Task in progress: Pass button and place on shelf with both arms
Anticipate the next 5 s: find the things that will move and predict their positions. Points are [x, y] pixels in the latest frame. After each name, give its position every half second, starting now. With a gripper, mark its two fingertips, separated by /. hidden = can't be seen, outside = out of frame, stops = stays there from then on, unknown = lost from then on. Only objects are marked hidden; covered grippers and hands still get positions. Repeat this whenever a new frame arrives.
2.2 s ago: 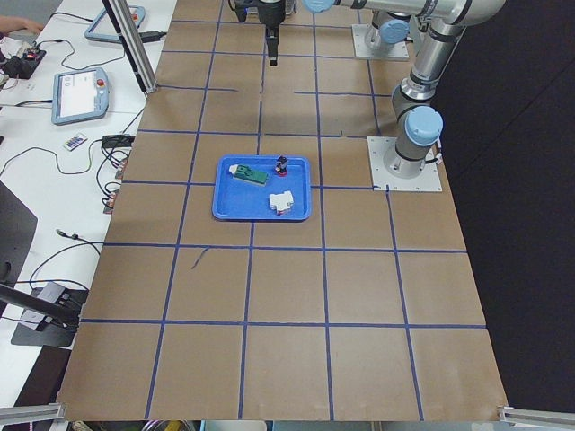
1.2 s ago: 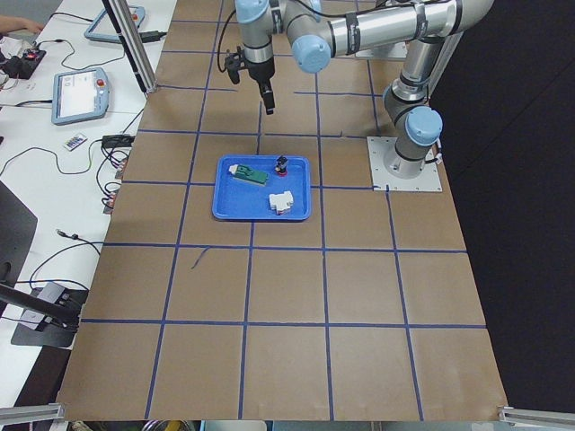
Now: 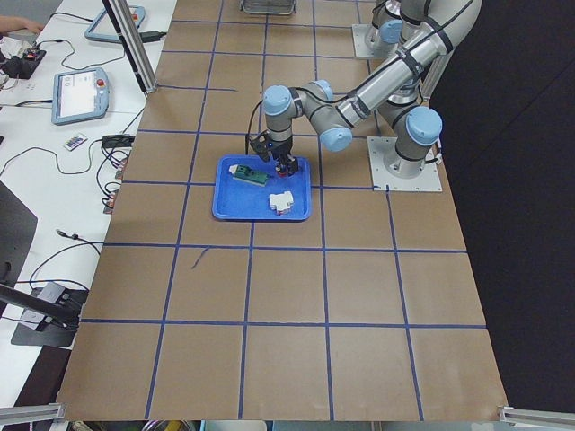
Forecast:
red and black push button: [281, 166] [281, 166] [281, 166] [279, 156] [277, 123] [280, 85] hidden hidden hidden hidden hidden
black robot gripper: [279, 170]/[293, 171] [279, 169]/[290, 169] [279, 168]/[287, 167] [277, 158]/[284, 156] [276, 125]/[282, 123] [279, 81]/[284, 79] [280, 56]/[286, 55] [281, 32]/[287, 31] [282, 13]/[289, 13] stops

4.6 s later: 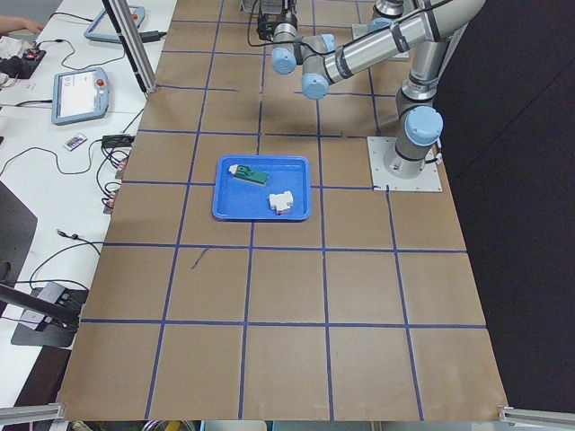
black robot gripper: [284, 13]/[290, 13] [284, 12]/[290, 12] [284, 11]/[291, 11] [282, 10]/[292, 10] [281, 9]/[294, 9] [279, 7]/[292, 7] [276, 5]/[290, 5] [274, 5]/[287, 5] [267, 36]/[275, 34] [261, 67]/[264, 64] [262, 76]/[262, 72]

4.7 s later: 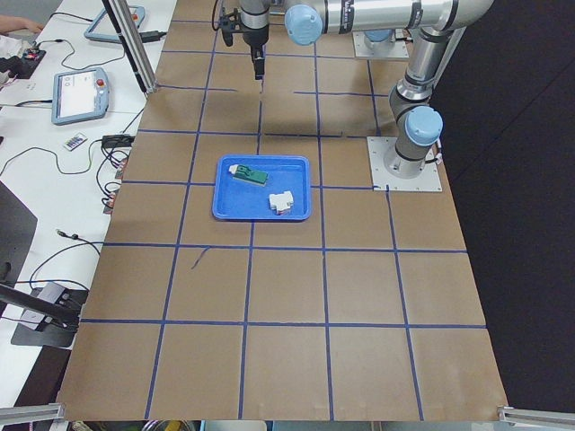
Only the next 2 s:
black robot gripper: [259, 79]/[260, 75] [264, 73]/[264, 70] [269, 67]/[269, 64] stops

